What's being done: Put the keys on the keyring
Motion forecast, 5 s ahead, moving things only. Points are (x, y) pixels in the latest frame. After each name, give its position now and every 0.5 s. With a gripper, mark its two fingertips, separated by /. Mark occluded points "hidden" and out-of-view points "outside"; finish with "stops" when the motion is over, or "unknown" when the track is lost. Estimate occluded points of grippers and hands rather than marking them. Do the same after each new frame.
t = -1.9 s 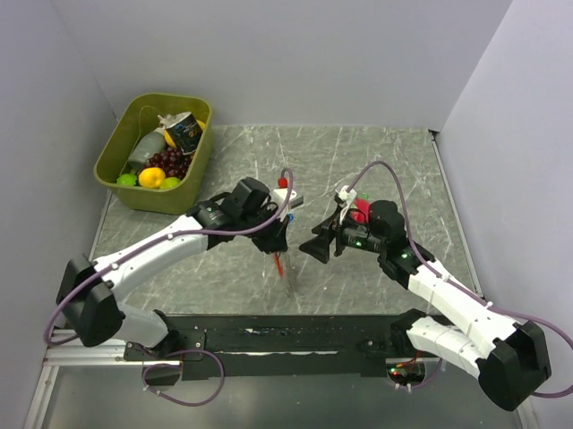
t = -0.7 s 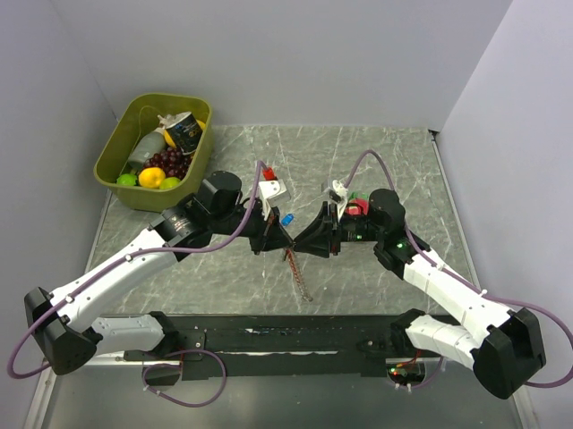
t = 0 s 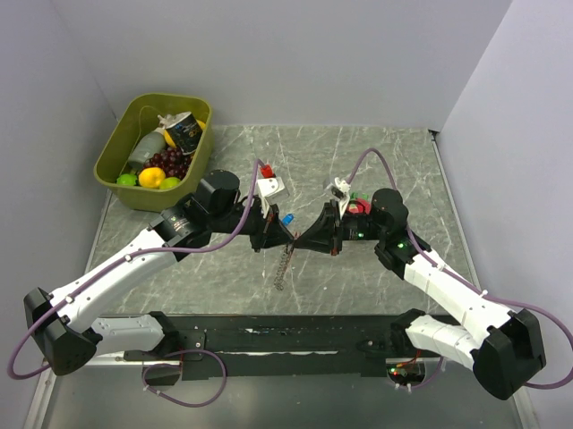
metal keyring holder with red handle: (286, 261) (289, 262) (295, 273) (286, 272) (292, 268) (291, 253) (288, 249) stops
robot's left gripper: (294, 240)/(294, 240) (290, 242)/(290, 242) (291, 252)/(291, 252) (291, 253)/(291, 253) (290, 250)/(290, 250) (270, 210)/(277, 226) (282, 222)/(283, 233) (284, 223)/(284, 232) (287, 222)/(288, 229) (286, 220)/(288, 228) (281, 219)/(282, 227)
robot's right gripper: (293, 243)/(293, 243) (301, 248)/(304, 224) (295, 246)/(295, 234) (294, 251)/(293, 241) (290, 251)/(290, 251) (292, 241)/(292, 241) (293, 228)/(293, 228) stops

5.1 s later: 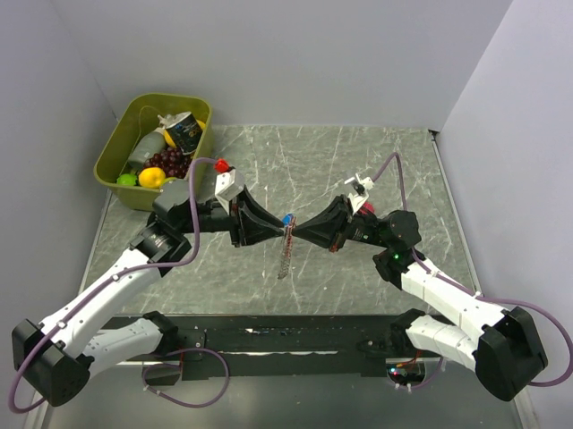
metal keyring holder with red handle: (286, 248) (289, 248) (289, 250) (281, 238) (279, 260) (283, 264) (271, 260) (273, 253) (273, 255) (272, 254) (277, 249)
robot's left gripper: (283, 224)/(283, 231) (286, 228)/(286, 232) (286, 228)/(286, 228) (280, 222)/(280, 222) (279, 236)/(279, 236) (281, 242)/(281, 242) (281, 241)/(281, 241) (277, 213)/(285, 230) (273, 211)/(276, 224) (277, 220)/(277, 232) (285, 229)/(285, 229)
robot's right gripper: (292, 230)/(292, 230) (291, 230)/(291, 230) (290, 233)/(290, 229) (294, 235)/(300, 212) (286, 240)/(288, 225) (284, 245)/(284, 230) (282, 240)/(282, 240) (282, 234)/(282, 234) (285, 232)/(285, 232) stops

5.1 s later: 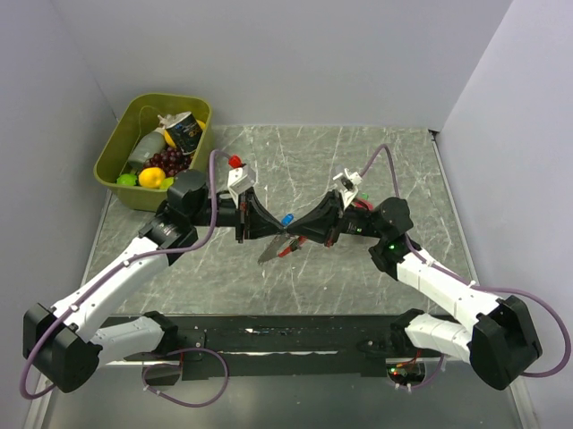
metal keyring holder with red handle: (279, 248) (281, 231) (284, 244) (285, 260) (284, 256) (285, 252) (288, 245) (292, 237) (295, 238) (300, 255) (306, 272)
robot's left gripper: (284, 228)/(284, 228) (282, 215)/(282, 215) (282, 231)/(282, 231) (285, 234)/(285, 234) (286, 233)/(286, 233) (285, 229)/(285, 230) (262, 197)/(273, 214) (278, 209)/(280, 223) (289, 212)/(289, 220) (277, 203)/(281, 218) (256, 199)/(263, 219)
robot's right gripper: (286, 228)/(286, 228) (294, 235)/(297, 211) (289, 235)/(289, 221) (287, 234)/(287, 226) (285, 234)/(284, 229) (285, 231)/(285, 231) (290, 222)/(290, 222) (297, 211)/(297, 211) (294, 209)/(294, 209) (292, 216)/(292, 216) (302, 240)/(302, 240)

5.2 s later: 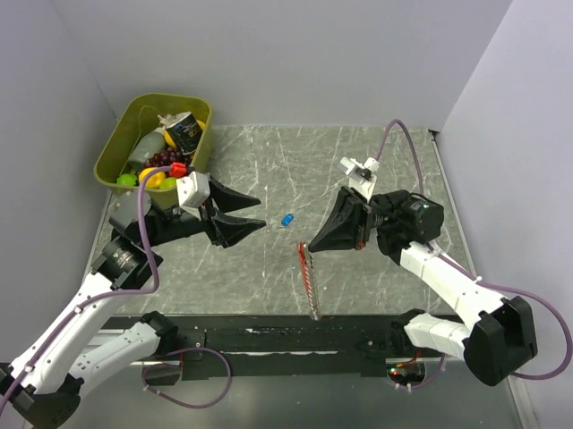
metal keyring holder with red handle: (308, 279) (299, 258) (287, 240) (302, 238) (308, 229) (319, 245) (315, 244) (314, 250) (314, 255) (310, 255) (310, 256)
robot's left gripper: (259, 200)/(265, 220) (271, 210)/(274, 228) (265, 199)/(273, 214) (258, 192)/(269, 204) (256, 192)/(268, 204) (254, 193)/(266, 205) (254, 193)/(267, 205) (255, 201)/(268, 212) (258, 219)/(270, 227) (268, 239)/(279, 243) (268, 238)/(279, 241)
robot's right gripper: (309, 247)/(309, 247) (304, 244)/(304, 244) (293, 237)/(293, 237) (310, 212)/(310, 212) (315, 223)/(315, 223) (323, 220)/(323, 220) (310, 234)/(310, 234) (295, 249)/(295, 249) (293, 236)/(312, 229) (309, 258)/(329, 255) (311, 259)/(333, 257)

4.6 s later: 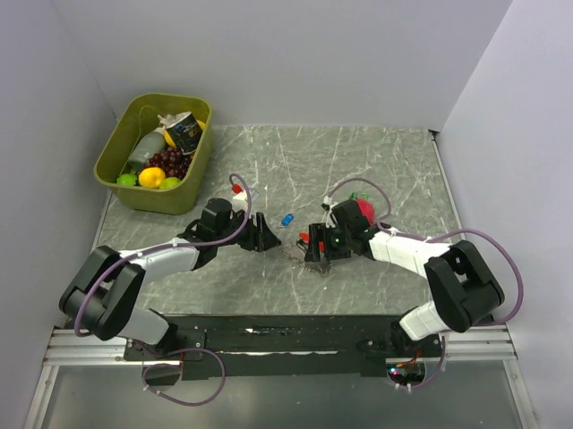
metal keyring holder with red handle: (309, 256) (310, 256) (310, 256) (312, 252) (312, 251) (312, 252) (313, 252) (311, 251) (300, 251) (300, 261) (294, 265)
robot's left gripper: (269, 238)/(280, 242) (271, 236)/(281, 239) (278, 239)/(286, 241) (283, 256)/(290, 259) (269, 245)/(277, 248) (273, 258)/(279, 260) (283, 259)/(286, 260) (285, 255)/(285, 255) (288, 239)/(288, 239) (289, 242)/(289, 242) (292, 247)/(292, 247)
robot's right gripper: (305, 260)/(325, 257) (313, 257)/(335, 256) (313, 266)/(334, 270) (301, 236)/(322, 240) (303, 228)/(325, 229) (306, 237)/(327, 236) (306, 239)/(327, 238) (306, 237)/(326, 234) (308, 240)/(319, 225) (306, 246)/(308, 233) (300, 247)/(301, 239)

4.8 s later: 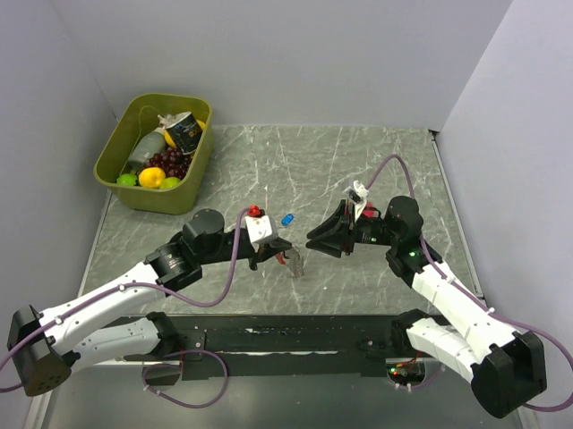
metal keyring holder with red handle: (291, 261) (297, 270) (294, 270) (290, 266) (287, 262) (286, 260) (288, 276) (291, 291) (290, 285) (301, 264) hidden
robot's left gripper: (291, 245)/(291, 245) (292, 247)/(292, 247) (290, 242)/(290, 242) (291, 242)/(291, 242) (292, 243)/(292, 243) (256, 204)/(271, 232) (273, 230)/(273, 258) (275, 234)/(274, 262) (276, 235)/(275, 261) (273, 228)/(277, 253) (262, 212)/(273, 235)
robot's right gripper: (306, 243)/(307, 235) (294, 250)/(295, 245) (295, 252)/(296, 245) (293, 252)/(295, 244) (291, 247)/(291, 247) (295, 250)/(295, 250) (306, 276)/(306, 276) (316, 299)/(316, 299) (315, 298)/(315, 298) (303, 248)/(303, 248) (293, 256)/(293, 256)

